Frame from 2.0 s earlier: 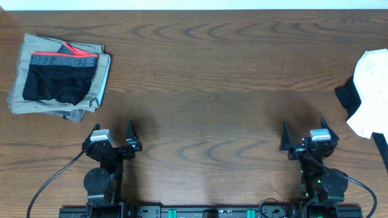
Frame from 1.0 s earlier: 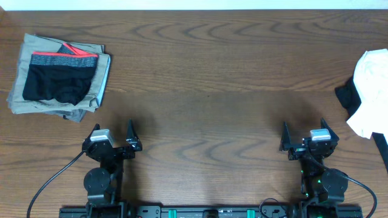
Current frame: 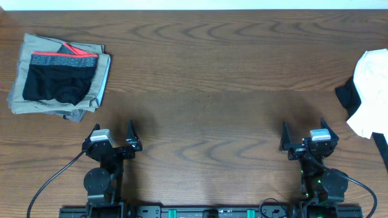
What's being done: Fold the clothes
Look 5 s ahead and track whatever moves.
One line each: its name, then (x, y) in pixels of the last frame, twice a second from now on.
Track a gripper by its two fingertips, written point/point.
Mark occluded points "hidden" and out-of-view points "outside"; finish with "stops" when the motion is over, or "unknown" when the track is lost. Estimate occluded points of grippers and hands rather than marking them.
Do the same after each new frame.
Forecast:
robot's right gripper: (284, 122)/(319, 119) (271, 126)/(304, 112) (300, 96)/(344, 89) (358, 52)/outside (367, 58)/outside (366, 75)/(387, 81) (365, 79)/(384, 84) (370, 78)/(381, 81) (373, 81)/(375, 82) (378, 77)/(378, 77) (374, 64)/(374, 64)

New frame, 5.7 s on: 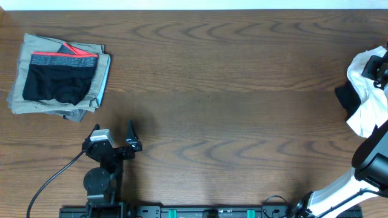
white t-shirt: (371, 92) (371, 92) (371, 92) (371, 92) (359, 102) (347, 111) (300, 102) (240, 92) (226, 93) stops
robot's right gripper: (372, 64)/(387, 69) (339, 65)/(354, 68) (346, 68)/(364, 71) (359, 77)/(359, 77) (350, 65)/(350, 65) (308, 41)/(308, 41) (225, 33)/(225, 33) (149, 65)/(149, 65) (142, 66)/(152, 61) (224, 48)/(260, 41) (264, 75)/(299, 81)

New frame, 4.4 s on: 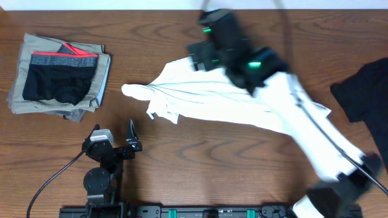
robot's left gripper: (100, 126)/(131, 123) (100, 126)/(131, 123) (110, 119)/(141, 122) (128, 99)/(156, 108) (137, 109)/(161, 107) (136, 112)/(161, 109) (141, 110)/(155, 108) (144, 108)/(153, 106) (148, 107)/(149, 106) stops
robot's right gripper: (200, 48)/(234, 39) (257, 74)/(293, 77) (276, 79)/(312, 89) (274, 80)/(309, 91) (273, 80)/(308, 91) (272, 77)/(307, 88) (272, 78)/(307, 89) (271, 80)/(306, 91) (281, 94)/(316, 110) (279, 116)/(310, 133) (280, 123)/(304, 142)

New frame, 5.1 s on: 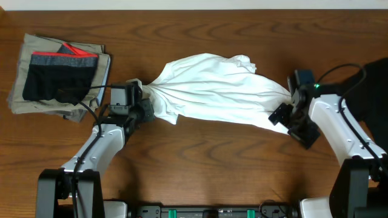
white t-shirt: (224, 93) (224, 93) (224, 93) (224, 93) (224, 93) (222, 95) (220, 101) (220, 102) (218, 90) (219, 68) (219, 45)
robot's left gripper: (148, 105)/(148, 105) (148, 105)/(148, 105) (147, 105)/(148, 105) (147, 105)/(148, 105) (148, 105)/(148, 105) (147, 108)/(148, 108) (137, 112)/(137, 112) (134, 109)/(135, 109) (111, 96)/(112, 96) (103, 52)/(104, 52) outside
robot's right gripper: (276, 125)/(299, 143) (279, 128)/(297, 144) (281, 130)/(296, 143) (284, 128)/(297, 140) (288, 128)/(293, 133) (290, 132)/(290, 132) (309, 128)/(309, 128) (322, 114)/(322, 114) (347, 86)/(347, 86) (359, 45)/(359, 45) outside

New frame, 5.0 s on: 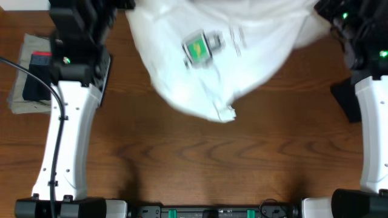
white t-shirt: (219, 45) (222, 49) (221, 58) (218, 71) (217, 76) (217, 76) (218, 76) (220, 76) (224, 76) (228, 77) (230, 77)
robot's left gripper: outside (112, 10)/(114, 10) (126, 82)/(141, 80) (121, 82)/(151, 77) (121, 80)/(151, 75) (121, 80)/(151, 74) (121, 79)/(151, 74) (121, 79)/(151, 74) (121, 77)/(151, 71) (121, 78)/(151, 72) (126, 91)/(154, 86)
robot's right gripper: outside (342, 21)/(342, 21) (304, 69)/(323, 81) (287, 82)/(304, 90) (263, 121)/(263, 121) (260, 143)/(260, 143) (262, 147)/(262, 147) (275, 144)/(275, 144) (309, 140)/(309, 140) (330, 109)/(330, 109) (285, 120)/(285, 120)

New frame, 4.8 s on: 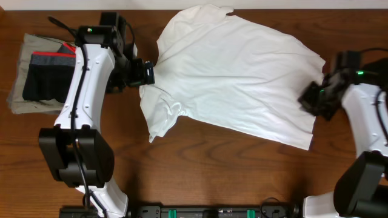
white t-shirt: (230, 77) (231, 77) (232, 77) (234, 79) (238, 81) (241, 84) (241, 84) (241, 84) (241, 84) (237, 85) (225, 88)
robot's left gripper: (125, 90)/(154, 85) (126, 89)/(154, 84) (126, 89)/(154, 84) (126, 89)/(154, 84) (126, 89)/(154, 84) (132, 100)/(159, 94) (139, 106)/(164, 100) (150, 108)/(173, 102) (158, 107)/(172, 103) (157, 104)/(158, 104) (136, 108)/(137, 108)
robot's right gripper: (297, 109)/(297, 109) (288, 138)/(288, 138) (304, 144)/(304, 144) (319, 146)/(319, 146) (345, 147)/(345, 147) (336, 100)/(352, 120) (307, 91)/(327, 107) (303, 89)/(323, 104) stops

